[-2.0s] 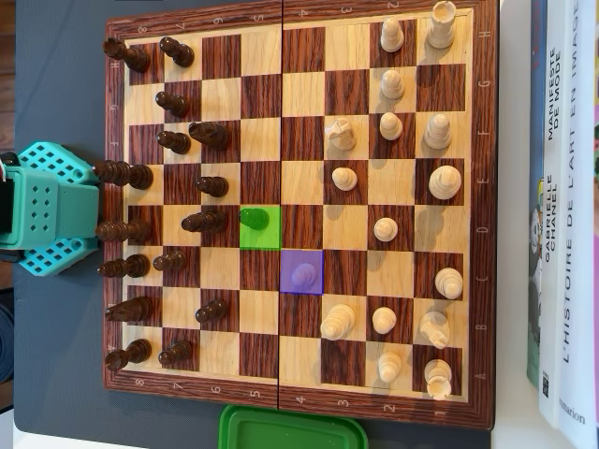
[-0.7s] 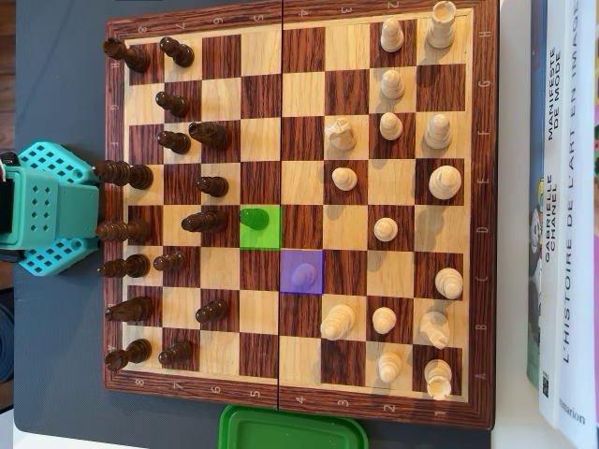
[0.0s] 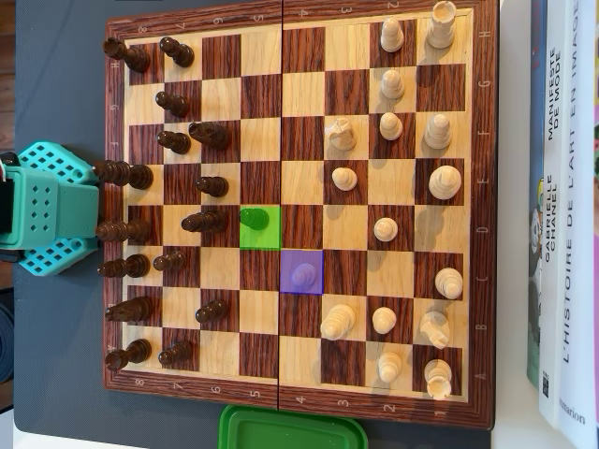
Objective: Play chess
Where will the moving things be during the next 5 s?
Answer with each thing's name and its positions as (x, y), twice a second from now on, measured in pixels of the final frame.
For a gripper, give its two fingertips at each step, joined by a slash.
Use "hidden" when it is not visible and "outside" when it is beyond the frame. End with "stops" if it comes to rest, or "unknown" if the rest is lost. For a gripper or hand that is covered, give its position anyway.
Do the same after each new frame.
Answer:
gripper: outside outside outside outside outside outside (146, 164)/(146, 180) (198, 186)/(200, 199) (218, 201)/(219, 213) (224, 194)/(224, 222) (229, 186)/(229, 214)

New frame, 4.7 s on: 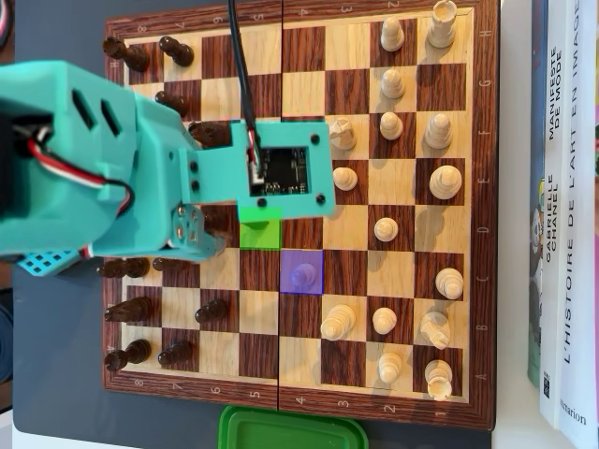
dark brown pawn: (254, 219) hidden hidden hidden hidden hidden hidden hidden hidden hidden (210, 365)
gripper: (224, 185)/(224, 213) (238, 186)/(238, 213) (246, 197)/(246, 223) (257, 200)/(256, 226) (257, 204)/(256, 230) (257, 204)/(256, 221) (256, 205)/(256, 208) (256, 204)/(256, 208) (245, 213)/(245, 217) (224, 277)/(223, 280) (200, 370)/(199, 373)

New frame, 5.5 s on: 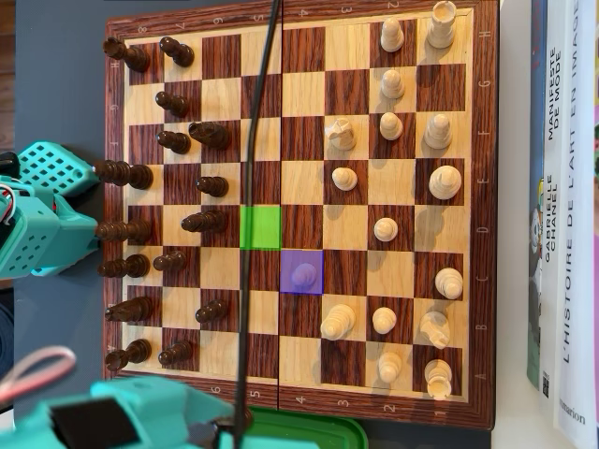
gripper: (231, 434)/(230, 437) outside outside (282, 442)/outside (264, 318)/(263, 324) (277, 260)/(277, 270) (297, 273)/(297, 292) (303, 274)/(303, 292) (304, 271)/(305, 288) (306, 262)/(306, 280) (305, 264)/(306, 282)

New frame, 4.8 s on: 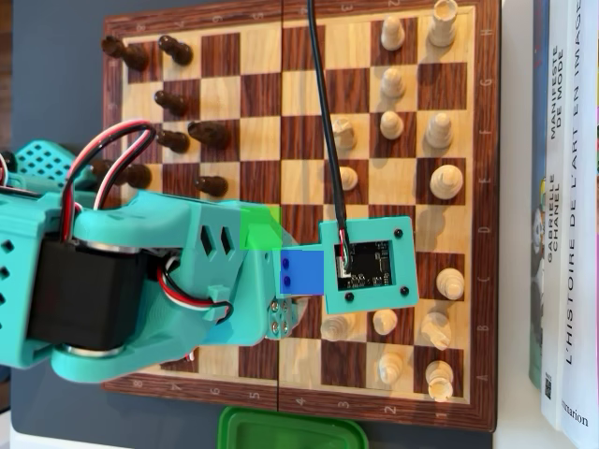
gripper: (306, 263)/(306, 281) (304, 263)/(304, 280) (310, 264)/(311, 281) (309, 268)/(309, 271) (296, 268)/(296, 270) (260, 228)/(260, 231) (252, 220)/(252, 223) (249, 207)/(249, 210) (257, 208)/(257, 211) (257, 211)/(257, 225) (258, 211)/(258, 226)

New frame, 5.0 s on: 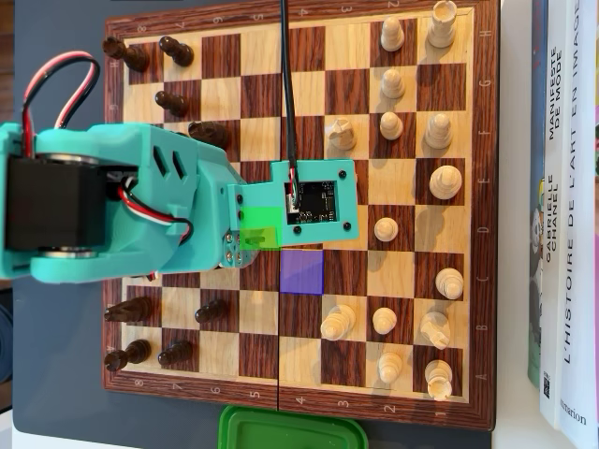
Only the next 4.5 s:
gripper: (258, 211)/(258, 226) (261, 210)/(261, 226) (258, 206)/(258, 224) (272, 188)/(271, 210) (173, 118)/(176, 150) outside outside outside stops

